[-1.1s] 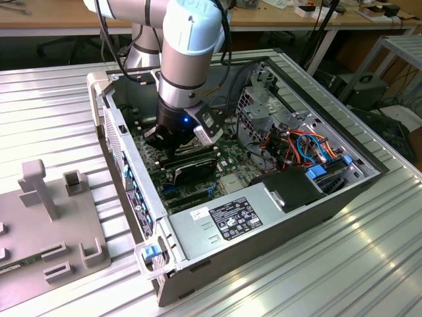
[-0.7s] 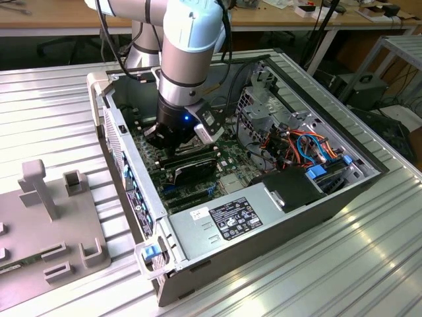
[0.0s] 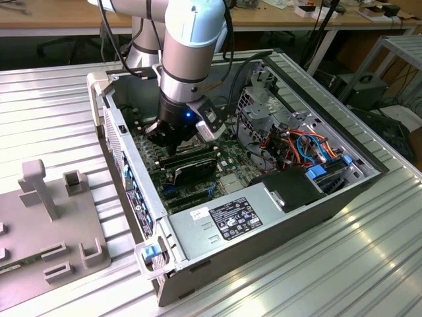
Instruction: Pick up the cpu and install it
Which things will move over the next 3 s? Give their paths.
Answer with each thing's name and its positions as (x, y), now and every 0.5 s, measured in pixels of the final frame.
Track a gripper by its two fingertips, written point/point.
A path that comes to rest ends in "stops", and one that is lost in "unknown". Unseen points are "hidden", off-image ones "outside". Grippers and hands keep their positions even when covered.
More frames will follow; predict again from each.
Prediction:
gripper: (171, 152)/(170, 152) (177, 150)/(176, 150) (183, 149)/(183, 149) (186, 147)/(186, 147) (185, 145)/(185, 145) (184, 141)/(184, 141) (184, 138)/(183, 138)

